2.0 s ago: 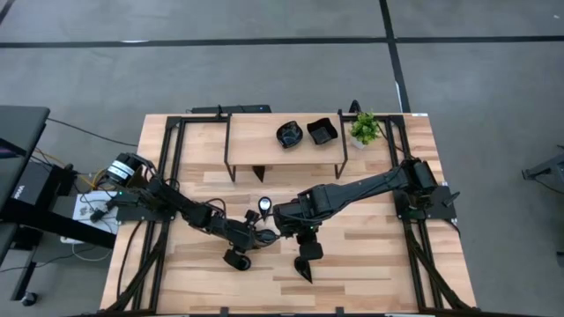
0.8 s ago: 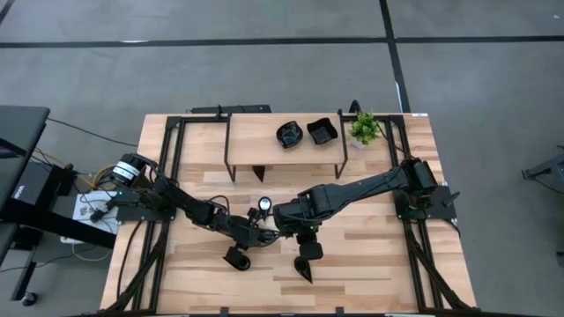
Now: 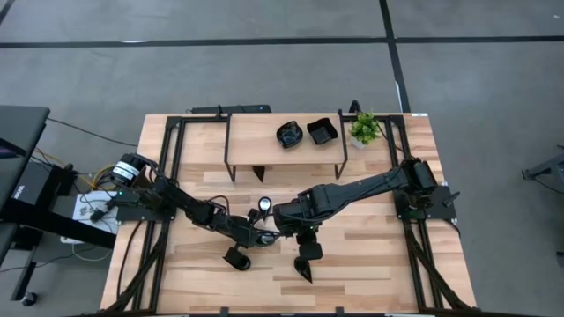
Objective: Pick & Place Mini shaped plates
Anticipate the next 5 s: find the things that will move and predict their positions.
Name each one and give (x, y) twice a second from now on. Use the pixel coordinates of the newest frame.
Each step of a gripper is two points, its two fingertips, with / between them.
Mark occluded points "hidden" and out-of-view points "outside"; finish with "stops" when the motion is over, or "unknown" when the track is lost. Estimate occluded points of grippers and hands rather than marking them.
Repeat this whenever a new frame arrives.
black teardrop mini plate: (264, 238) (264, 237) (264, 237) (264, 235) (261, 226) (258, 216) (261, 195) (262, 163) (261, 143) stops
robot's left gripper: (262, 244)/(262, 244) (262, 244)/(262, 245) (261, 247)/(261, 247) (263, 240)/(263, 240) (262, 232)/(262, 233) (256, 224)/(256, 224) (260, 207)/(260, 207) (263, 168)/(263, 168) (262, 148)/(262, 148) (264, 146)/(264, 147) (260, 145)/(259, 147)
robot's right gripper: (301, 241)/(300, 237) (301, 241)/(300, 237) (300, 240)/(299, 235) (293, 223)/(292, 218) (293, 201)/(293, 196) (294, 206)/(294, 200) (298, 204)/(298, 198) (318, 163)/(318, 157) (308, 154)/(307, 148) stops

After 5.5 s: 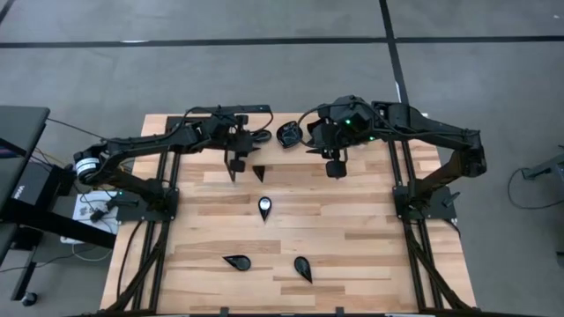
robot's left gripper: (260, 144)/(260, 148) (254, 136)/(254, 142) (244, 179)/(244, 185) (235, 212)/(234, 217) (234, 241)/(232, 247) (235, 246)/(234, 252) (238, 251)/(236, 257) stops
robot's right gripper: (306, 152)/(305, 147) (305, 153)/(305, 148) (310, 168)/(309, 164) (297, 190)/(297, 185) (290, 214)/(290, 209) (291, 233)/(291, 227) (288, 229)/(288, 224) (313, 236)/(314, 231) (318, 233)/(319, 228) stops

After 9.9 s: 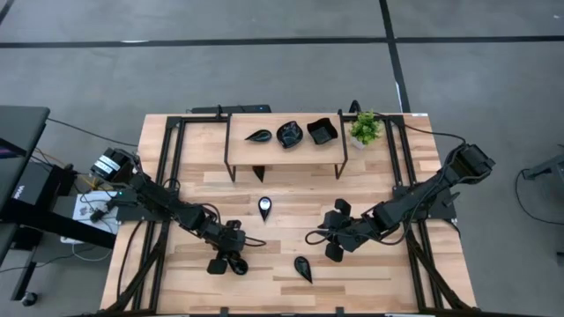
black teardrop mini plate: (237, 264) (239, 263) (244, 252) (250, 222) (256, 196) (264, 199) (270, 211) stops
robot's left gripper: (238, 258)/(238, 258) (240, 257)/(240, 257) (246, 246)/(246, 247) (251, 214)/(251, 214) (255, 183)/(254, 184) (255, 149)/(255, 150) (252, 179)/(252, 180) (254, 194)/(254, 195) (260, 211)/(259, 215) (267, 215)/(265, 222) (268, 213)/(266, 220)
robot's right gripper: (317, 232)/(318, 227) (317, 232)/(318, 227) (315, 238)/(315, 234) (309, 242)/(310, 238) (300, 237)/(300, 232) (292, 214)/(293, 210) (292, 218)/(293, 214) (296, 218)/(296, 214) (297, 218)/(298, 214) stops

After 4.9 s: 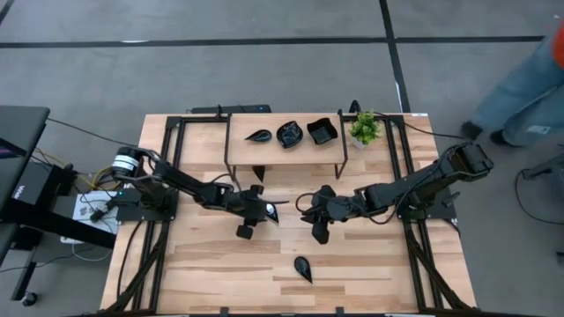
black teardrop mini plate: (270, 211) (270, 211) (270, 211) (270, 212) (270, 209) (269, 216) (265, 223) (259, 231) (253, 241) (247, 251) (247, 251)
black teardrop mini plate: (270, 212) (270, 212) (270, 212) (270, 213) (270, 210) (269, 217) (265, 224) (259, 232) (253, 242) (247, 252) (247, 252)
robot's left gripper: (268, 213)/(266, 220) (269, 213)/(267, 219) (268, 217)/(268, 218) (270, 218)/(270, 219) (271, 215)/(270, 215) (268, 224)/(268, 225) (267, 224)/(267, 225) (256, 239)/(256, 239) (246, 254)/(246, 254) stops
robot's right gripper: (301, 218)/(302, 214) (301, 221)/(302, 217) (301, 222)/(302, 218) (298, 222)/(299, 218) (290, 213)/(291, 209) (288, 201)/(290, 196) (291, 200)/(294, 196) (284, 213)/(287, 209) (266, 231)/(267, 225) (254, 232)/(256, 225) (253, 248)/(256, 238)

